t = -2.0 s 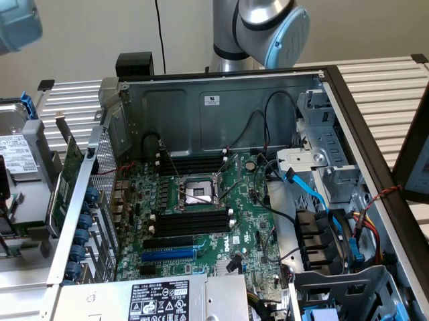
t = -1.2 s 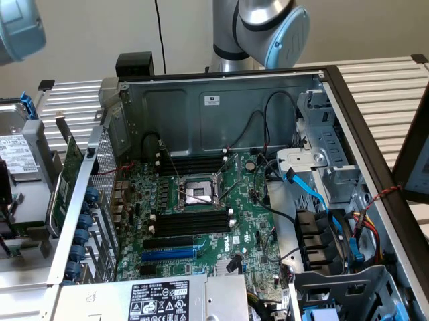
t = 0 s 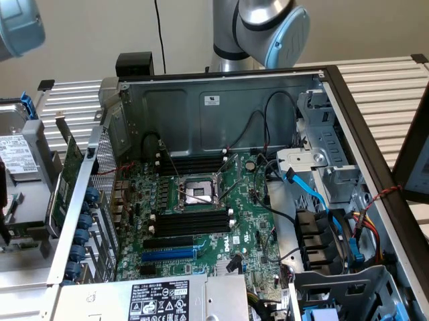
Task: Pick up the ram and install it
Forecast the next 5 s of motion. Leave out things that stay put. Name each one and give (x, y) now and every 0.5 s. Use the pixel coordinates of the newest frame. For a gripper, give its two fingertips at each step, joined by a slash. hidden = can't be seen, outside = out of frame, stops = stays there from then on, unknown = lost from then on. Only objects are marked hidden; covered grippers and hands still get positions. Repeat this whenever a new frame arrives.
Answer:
green RAM stick: (4, 245) (2, 236) (1, 226) (1, 213) (0, 200) (0, 187) (0, 173) (0, 158) (0, 142) (0, 126) (2, 112)
black robot gripper: (6, 245)/(8, 241) outside outside outside outside outside outside outside outside (0, 115)/(2, 111) (5, 109)/(8, 105)

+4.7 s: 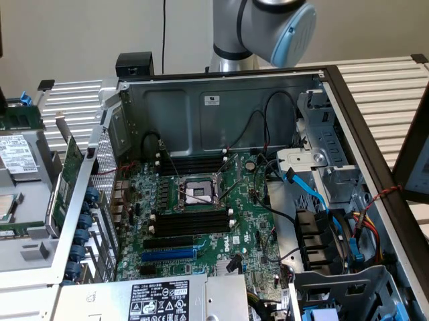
green RAM stick: (0, 119) (4, 108) (16, 103) (34, 102) (52, 101) (71, 101) (90, 102) (109, 102) (120, 102) (131, 101) (139, 101)
black robot gripper: (0, 115)/(2, 111) (9, 105)/(12, 101) (24, 99)/(26, 95) (43, 98)/(45, 94) (62, 97)/(64, 93) (81, 97)/(83, 93) (101, 98)/(103, 94) (120, 99)/(121, 95) (132, 99)/(133, 95) (142, 99)/(143, 95) (151, 98)/(152, 94)

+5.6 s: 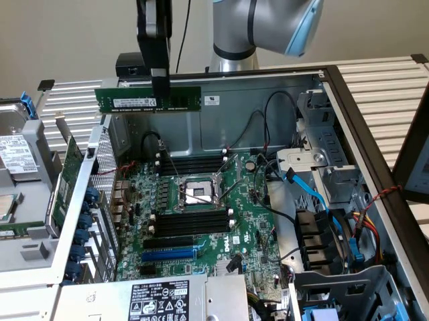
green RAM stick: (148, 100) (157, 98) (163, 95) (166, 87) (170, 83) (173, 83) (176, 86) (178, 91) (179, 97) (182, 100) (184, 104)
black robot gripper: (161, 97)/(162, 93) (170, 96)/(171, 92) (176, 92)/(176, 88) (179, 85)/(180, 81) (182, 81)/(183, 77) (185, 81)/(186, 77) (188, 84)/(188, 80) (190, 89)/(190, 85) (191, 95)/(191, 91) (193, 98)/(193, 94) (195, 102)/(195, 98)

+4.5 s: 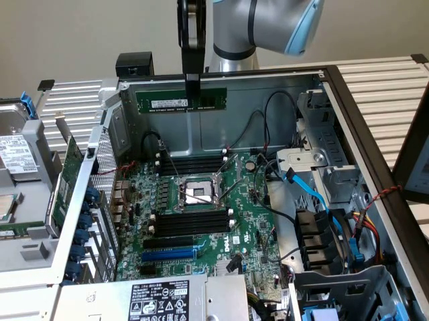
green RAM stick: (182, 100) (184, 104) (186, 108) (186, 114) (186, 122) (186, 126) (186, 130) (187, 135) (187, 141) (188, 146) (188, 152)
black robot gripper: (193, 98)/(193, 94) (195, 102)/(195, 98) (197, 106)/(197, 102) (197, 112)/(197, 108) (196, 120)/(196, 116) (197, 125)/(197, 121) (197, 129)/(197, 125) (197, 133)/(197, 129) (197, 139)/(197, 135) (198, 144)/(198, 140) (198, 150)/(198, 146)

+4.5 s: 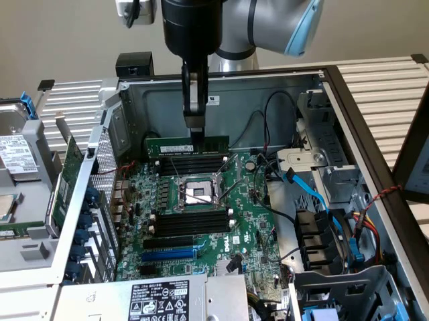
green RAM stick: (188, 146) (188, 152) (188, 157) (188, 163) (189, 170) (190, 176) (190, 180) (190, 184) (190, 188) (191, 192) (191, 197)
black robot gripper: (198, 144)/(198, 140) (198, 150)/(198, 146) (198, 155)/(198, 151) (198, 161)/(198, 157) (198, 168)/(198, 164) (199, 174)/(199, 170) (199, 178)/(199, 174) (199, 182)/(199, 178) (199, 186)/(199, 182) (200, 190)/(200, 186) (200, 195)/(200, 191)

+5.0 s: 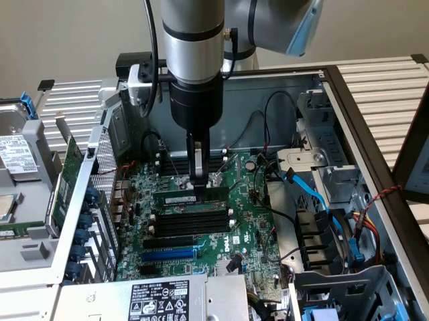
green RAM stick: (191, 197) (191, 200) (191, 203) (192, 206) (192, 209) (192, 210) stops
black robot gripper: (200, 195)/(200, 191) (200, 198)/(200, 194) (200, 201)/(200, 197) (201, 204)/(201, 200) (201, 207)/(201, 203) (201, 208)/(201, 204) stops

